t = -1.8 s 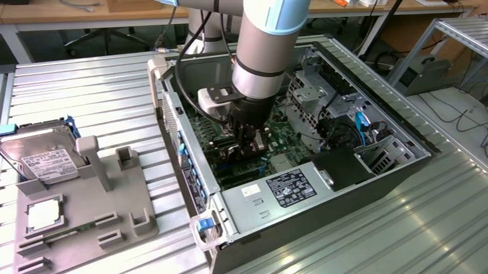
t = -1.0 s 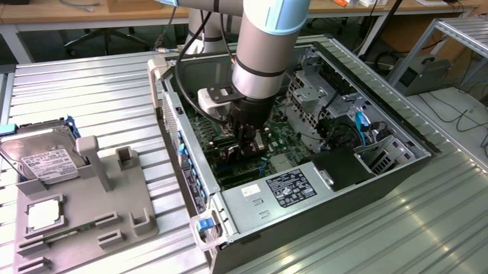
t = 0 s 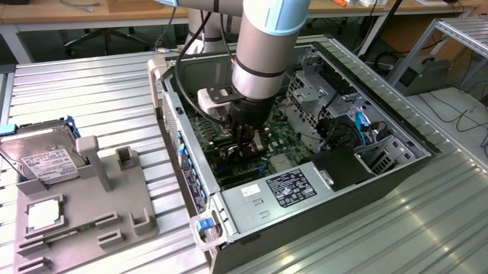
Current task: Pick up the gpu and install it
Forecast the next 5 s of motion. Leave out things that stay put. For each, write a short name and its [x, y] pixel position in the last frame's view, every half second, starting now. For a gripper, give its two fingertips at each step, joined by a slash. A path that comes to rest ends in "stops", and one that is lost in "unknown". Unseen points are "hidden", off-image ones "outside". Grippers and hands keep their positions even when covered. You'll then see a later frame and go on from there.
gripper: [236, 149]/[241, 158] [236, 147]/[241, 156] [237, 142]/[242, 152] [238, 137]/[243, 147] [239, 132]/[244, 141] [240, 126]/[245, 136] [241, 120]/[247, 129] [242, 116]/[247, 126] stops

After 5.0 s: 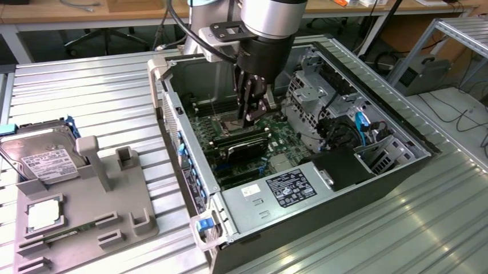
gripper: [243, 119]/[246, 123] [245, 121]/[245, 121] [244, 121]/[245, 121] [243, 125]/[243, 125] [242, 129]/[242, 129] [242, 132]/[242, 132] [241, 133]/[241, 133] [239, 133]/[239, 133] [238, 136]/[238, 136] [236, 139]/[237, 139] [235, 143]/[235, 143]

